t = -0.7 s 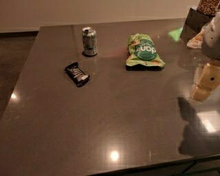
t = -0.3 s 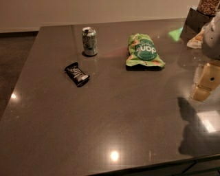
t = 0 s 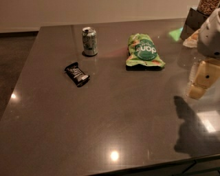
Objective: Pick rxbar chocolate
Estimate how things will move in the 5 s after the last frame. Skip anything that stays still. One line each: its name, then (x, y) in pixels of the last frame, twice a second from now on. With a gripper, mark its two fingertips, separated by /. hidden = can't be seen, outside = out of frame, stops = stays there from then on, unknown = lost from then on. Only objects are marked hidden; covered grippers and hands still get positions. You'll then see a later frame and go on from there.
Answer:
robot gripper: (191, 98)/(184, 44) (165, 95)/(164, 45) (143, 93)/(146, 46) (123, 91)/(129, 47) (102, 88)/(111, 49) (91, 91)/(100, 53) (80, 93)/(89, 57) (78, 94)/(86, 62) (78, 92)/(84, 65) (78, 87)/(82, 73) (78, 85)/(81, 75)

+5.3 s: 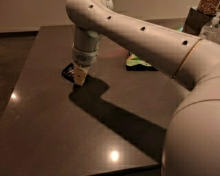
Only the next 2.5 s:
black chocolate RXBAR: (75, 75) (81, 73) (84, 69) (86, 63) (87, 56) (88, 52)
robot gripper: (78, 85)/(81, 76) (84, 80)/(86, 72) (85, 70)/(87, 65) (85, 60)/(87, 58) (86, 52)/(88, 50) (88, 47)/(90, 46)

